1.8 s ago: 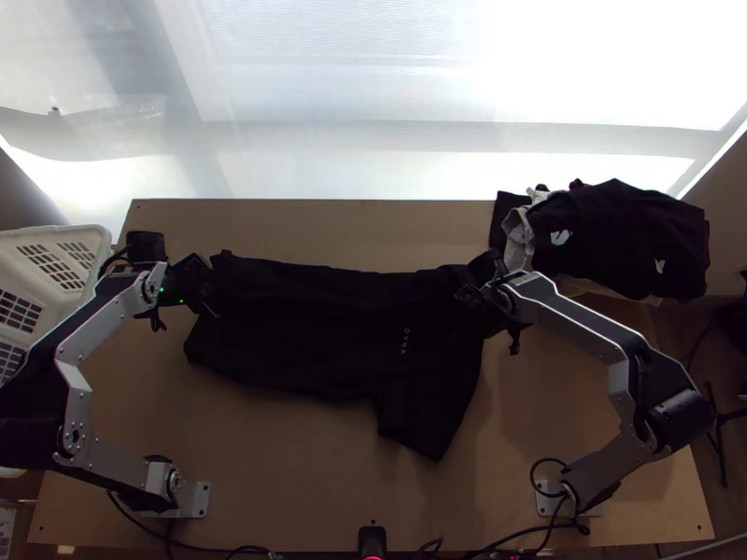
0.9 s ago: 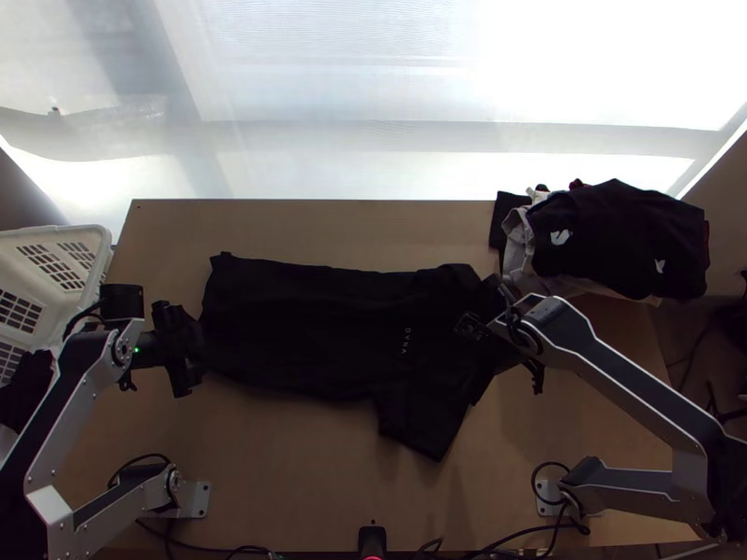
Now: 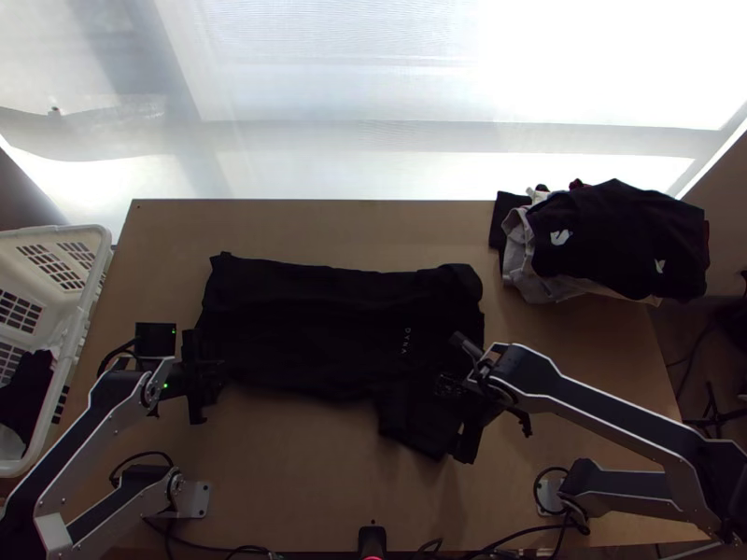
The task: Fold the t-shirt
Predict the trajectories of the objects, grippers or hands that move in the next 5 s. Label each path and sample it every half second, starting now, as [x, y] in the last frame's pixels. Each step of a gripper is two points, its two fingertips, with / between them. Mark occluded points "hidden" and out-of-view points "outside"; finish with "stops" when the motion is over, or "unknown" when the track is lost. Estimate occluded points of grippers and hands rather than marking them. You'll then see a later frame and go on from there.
black t-shirt with white lettering: [354, 338] [354, 338] [354, 338] [353, 343] [353, 350] [353, 357] [353, 364] [353, 362] [352, 350] [348, 339] [343, 334]
robot's left gripper: [225, 363]/[226, 386] [225, 367]/[225, 367] [220, 361]/[220, 361] [216, 360]/[216, 360] [215, 363]/[215, 363] [213, 361]/[213, 361] [209, 381]/[209, 381] [205, 382]/[205, 382] [204, 330]/[204, 330] [220, 339]/[220, 339] [215, 348]/[215, 348]
robot's right gripper: [447, 454]/[459, 412] [436, 450]/[449, 409] [431, 430]/[432, 425] [441, 437]/[441, 437] [444, 464]/[451, 428] [437, 454]/[437, 451] [454, 479]/[454, 479] [459, 481]/[459, 481] [447, 395]/[447, 395] [449, 356]/[449, 356] [485, 335]/[485, 335]

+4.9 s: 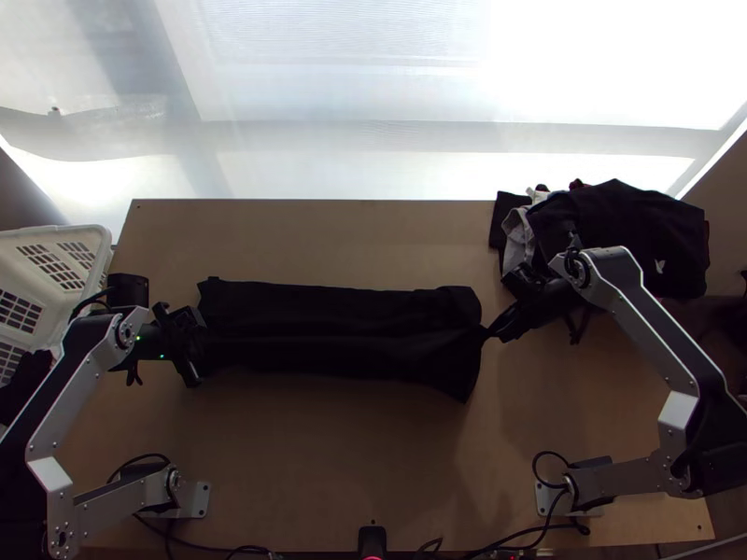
robot's left gripper: [215, 350]/[215, 350] [229, 325]/[229, 325] [235, 315]/[235, 315] [232, 318]/[232, 318] [217, 304]/[230, 333] [178, 276]/[197, 308] [192, 290]/[205, 317] [251, 345]/[251, 345] [250, 363]/[251, 364] [216, 350]/[229, 381] [221, 335]/[235, 373]
robot's right gripper: [484, 335]/[484, 335] [468, 328]/[468, 328] [472, 316]/[472, 316] [466, 311]/[467, 310] [456, 305]/[483, 292] [468, 309]/[497, 292] [459, 337]/[463, 332] [429, 369]/[429, 369] [408, 375]/[408, 375] [399, 369]/[399, 369] [401, 360]/[401, 360]

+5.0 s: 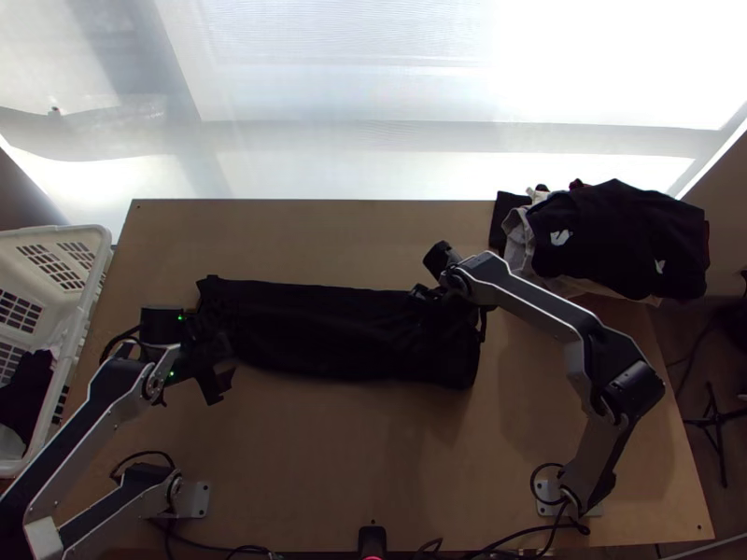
black t-shirt with white lettering: [337, 331] [337, 331] [337, 331] [338, 331] [341, 330] [344, 329] [340, 332] [363, 333] [388, 334] [412, 336] [423, 338]
robot's left gripper: [219, 332]/[234, 370] [236, 352]/[247, 391] [240, 335]/[251, 372] [243, 332]/[252, 368] [249, 324]/[256, 359] [258, 327]/[261, 348] [260, 341]/[260, 343] [269, 323]/[269, 326] [338, 314]/[337, 316] [425, 328]/[423, 329] [453, 354]/[451, 355]
robot's right gripper: [401, 361]/[401, 361] [401, 352]/[401, 352] [400, 349]/[400, 349] [400, 348]/[400, 348] [398, 350]/[398, 350] [395, 353]/[395, 353] [394, 355]/[394, 355] [415, 333]/[415, 333] [472, 313]/[472, 313] [518, 313]/[518, 313] [535, 319]/[535, 319]

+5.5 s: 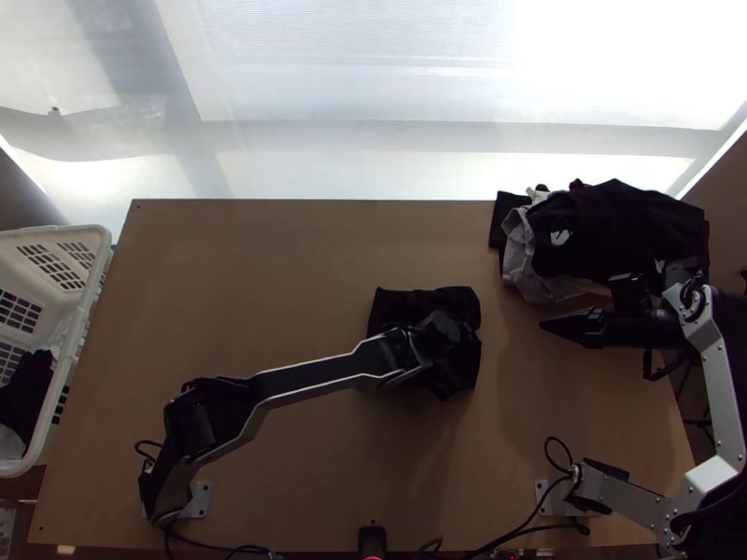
robot's left gripper: [470, 346]/[442, 371] [449, 337]/[422, 372] [379, 311]/[384, 338] [375, 329]/[376, 330] [373, 335]/[375, 336] [371, 337]/[373, 338] [375, 339]/[377, 340] [379, 342]/[381, 343] stops
robot's right gripper: [536, 324]/[536, 324] [536, 325]/[536, 325] [508, 336]/[508, 336] [457, 339]/[457, 339] [406, 336]/[406, 336] [387, 344]/[387, 344] [438, 348]/[438, 348] [524, 336]/[524, 336] [456, 324]/[456, 324] [399, 332]/[399, 332] [420, 346]/[420, 346]

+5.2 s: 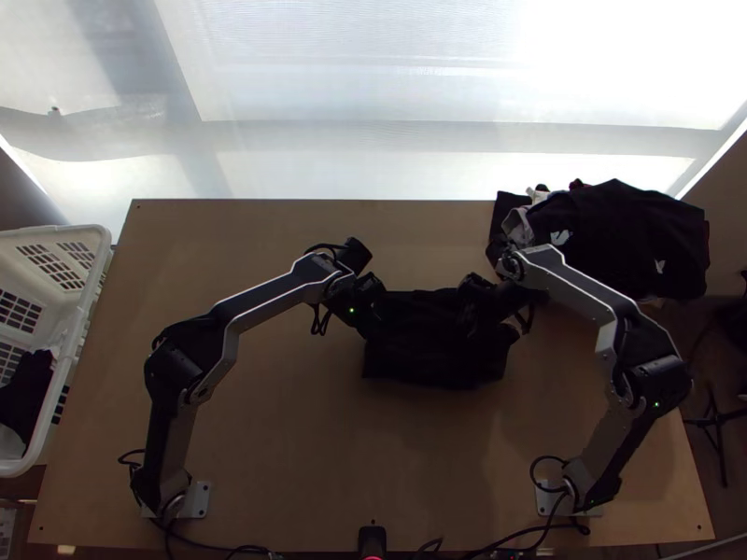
black t-shirt with white lettering: [435, 338] [444, 339] [445, 341] [445, 341] [445, 341] [445, 341] [445, 340] [447, 338] [451, 318] [459, 259] [539, 155]
robot's left gripper: [376, 347]/[378, 349] [371, 342]/[379, 350] [366, 298]/[384, 318] [274, 246]/[298, 264] [214, 246]/[246, 265] [181, 265]/[218, 282] [172, 269]/[211, 286] [172, 274]/[210, 293] [164, 276]/[204, 294] [156, 281]/[197, 294] [146, 312]/[189, 322]
robot's right gripper: [442, 344]/[442, 344] [496, 349]/[498, 346] [492, 363]/[511, 337] [445, 370]/[461, 325] [405, 388]/[420, 344] [391, 402]/[405, 362] [392, 383]/[406, 347] [408, 360]/[420, 329] [415, 326]/[416, 324] [458, 219]/[461, 217] [557, 104]/[561, 102]

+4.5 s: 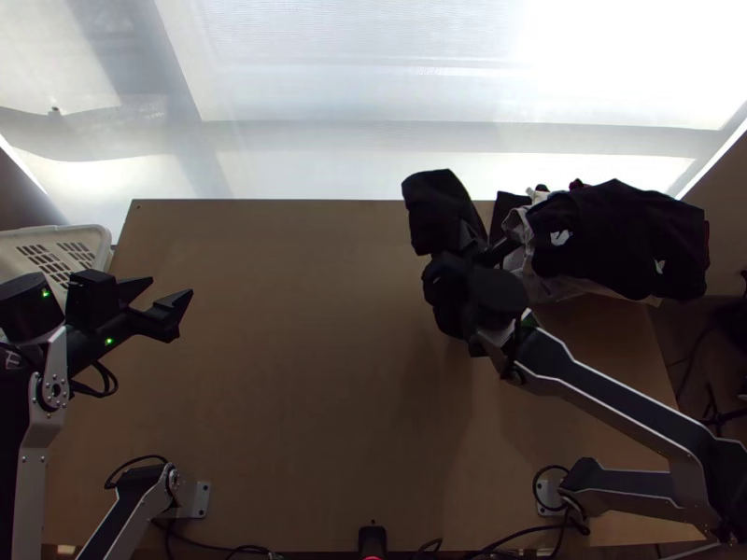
black t-shirt with white lettering: [459, 259] [539, 155] [561, 138] [575, 155] [577, 120] [620, 167] [648, 205] [638, 211] [633, 214] stops
robot's left gripper: [156, 281]/[197, 294] [146, 312]/[189, 322] [142, 333]/[186, 341] [141, 339]/[185, 348] [139, 342]/[184, 351] [142, 345]/[186, 353] [147, 348]/[190, 358] [146, 349]/[190, 360] [145, 348]/[189, 359] [143, 350]/[187, 361] [137, 359]/[183, 368]
robot's right gripper: [458, 219]/[461, 217] [557, 104]/[561, 102] [590, 71]/[594, 70] [604, 91]/[607, 91] [607, 63]/[610, 63] [667, 129]/[670, 130] [700, 208]/[703, 209] [663, 219]/[699, 230] [681, 208]/[735, 220] [712, 182]/[742, 187] [661, 169]/[661, 169]

